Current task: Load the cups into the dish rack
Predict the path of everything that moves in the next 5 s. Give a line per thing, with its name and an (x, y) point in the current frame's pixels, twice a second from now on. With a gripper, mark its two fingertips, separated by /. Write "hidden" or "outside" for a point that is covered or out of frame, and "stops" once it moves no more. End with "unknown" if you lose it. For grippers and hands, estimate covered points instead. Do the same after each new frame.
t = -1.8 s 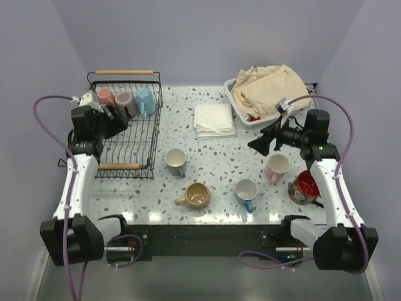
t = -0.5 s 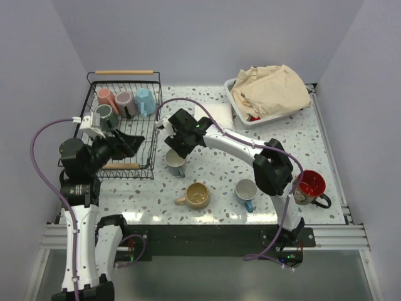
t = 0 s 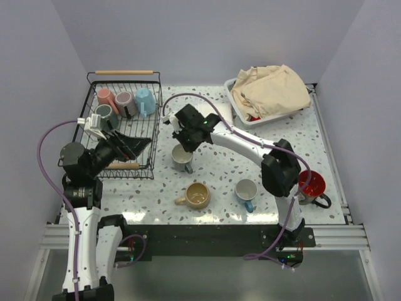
grey-blue mug with cream interior: (182, 158) (225, 100) (210, 111) (215, 116) (203, 113) (165, 102) (130, 101) (125, 113) (126, 119) stops
robot's left gripper: (139, 138)/(150, 138) (173, 135)/(177, 140) (223, 140)/(228, 142) (226, 129)/(227, 129) (221, 132)/(222, 132) (173, 119)/(175, 119) (127, 109)/(130, 107) (125, 127)/(128, 126) (126, 134)/(129, 133) (125, 133)/(127, 133) (125, 129)/(129, 128)
robot's right gripper: (187, 148)/(188, 147) (235, 93)/(236, 92) (219, 103)/(219, 102) (223, 108)/(224, 107) (224, 120)/(226, 110) (232, 136)/(240, 117) (240, 156)/(249, 139) (241, 155)/(252, 138) stops

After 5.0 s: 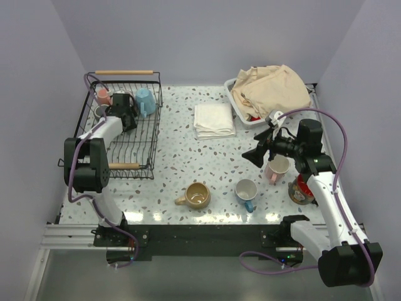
round tan mug: (196, 196) (196, 196) (196, 196) (196, 196) (198, 194) (202, 189) (226, 144) (223, 131) (214, 118) (211, 114) (212, 119)
robot's left gripper: (124, 128)/(130, 126) (115, 115)/(130, 111) (113, 118)/(133, 115) (126, 135)/(144, 135) (130, 144)/(147, 144) (145, 151)/(156, 150) (175, 152)/(181, 152) (208, 147)/(210, 142) (213, 133)/(209, 127) (212, 133)/(210, 130) (213, 140)/(212, 138)
robot's right gripper: (243, 154)/(254, 137) (243, 154)/(255, 138) (239, 161)/(245, 143) (207, 191)/(207, 169) (200, 188)/(203, 174) (206, 176)/(207, 174) (235, 123)/(236, 121) (229, 117)/(229, 115) (221, 95)/(221, 93) (214, 97)/(215, 95) (218, 109)/(219, 107)

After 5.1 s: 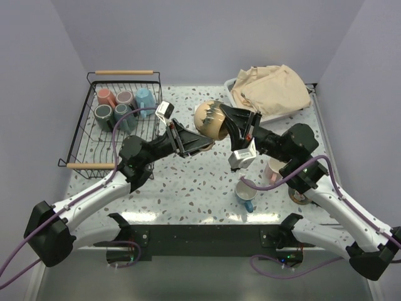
round tan mug: (212, 120) (194, 112) (161, 99) (142, 104) (140, 117) (142, 122) (145, 121) stops
robot's left gripper: (214, 140)/(212, 138) (201, 133)/(200, 133) (165, 116)/(166, 116) (139, 123)/(142, 122) (136, 132)/(139, 131) (139, 138)/(142, 137) (145, 133)/(149, 132) (137, 124)/(149, 123) (117, 119)/(140, 117) (135, 132)/(153, 133) (150, 141)/(163, 144)
robot's right gripper: (217, 109)/(218, 107) (214, 125)/(219, 108) (219, 132)/(229, 102) (222, 161)/(226, 138) (230, 171)/(235, 152) (233, 167)/(237, 147) (233, 166)/(238, 147) (234, 166)/(239, 146) (246, 160)/(257, 141) (282, 158)/(300, 147) (281, 161)/(291, 155)

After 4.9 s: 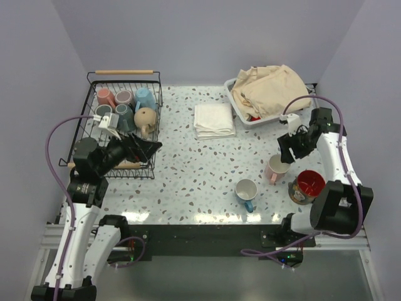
pale pink mug with cream interior: (277, 168) (276, 167) (276, 142) (253, 109) (249, 109) (231, 111) (160, 103) (121, 117) (103, 130) (101, 132) (100, 132)
robot's left gripper: (146, 140)/(161, 142) (165, 148)/(175, 151) (196, 152)/(202, 155) (239, 140)/(243, 143) (256, 129)/(256, 129) (246, 133)/(246, 133) (172, 118)/(174, 117) (120, 128)/(123, 127) (107, 139)/(109, 137) (107, 145)/(109, 144) (99, 143)/(111, 135)
robot's right gripper: (282, 161)/(294, 154) (280, 162)/(282, 161) (283, 135)/(284, 134) (268, 97)/(268, 97) (255, 101)/(256, 100) (250, 116)/(255, 105) (246, 139)/(256, 124) (245, 147)/(258, 138) (248, 146)/(261, 136) stops

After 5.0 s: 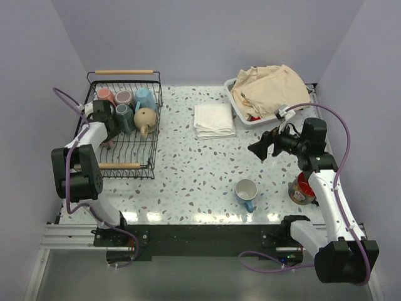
black skull mug with red interior: (307, 188) (307, 188) (307, 188) (307, 188) (307, 184) (307, 162) (290, 129) (254, 84) (241, 85) (238, 89) (182, 96)
robot's left gripper: (99, 143)/(111, 136) (91, 132)/(108, 120) (116, 132)/(135, 126) (140, 137)/(155, 137) (148, 139)/(162, 142) (159, 141)/(168, 144) (189, 141)/(194, 146) (229, 128)/(234, 135) (248, 108)/(252, 112) (247, 113)/(248, 114) (183, 119)/(185, 119)
robot's right gripper: (249, 146)/(263, 135) (249, 151)/(263, 138) (260, 154)/(275, 140) (310, 170)/(330, 159) (315, 183)/(325, 175) (314, 177)/(315, 177) (295, 121)/(297, 120) (263, 82)/(264, 83) (245, 89)/(245, 89) (241, 91)/(242, 93) (239, 119)/(249, 113)

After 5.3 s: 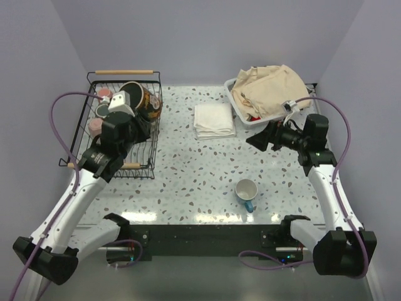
black skull mug with red interior: (141, 102) (121, 111) (116, 121) (116, 125) (117, 126) (119, 131) (121, 135) stops
robot's left gripper: (146, 124)/(149, 123) (124, 129)/(127, 127) (124, 139)/(127, 137) (126, 140)/(128, 138) (126, 139)/(129, 137) (127, 148)/(130, 146) (126, 152)/(132, 148) (118, 142)/(133, 131) (124, 132)/(145, 127) (148, 144)/(163, 148) (154, 148)/(165, 153)
robot's right gripper: (247, 139)/(259, 136) (252, 140)/(265, 136) (254, 139)/(267, 135) (255, 138)/(268, 134) (255, 138)/(269, 134) (255, 138)/(269, 134) (255, 138)/(269, 134) (254, 142)/(268, 136) (247, 168)/(254, 152) (249, 190)/(250, 171) (245, 183)/(245, 182)

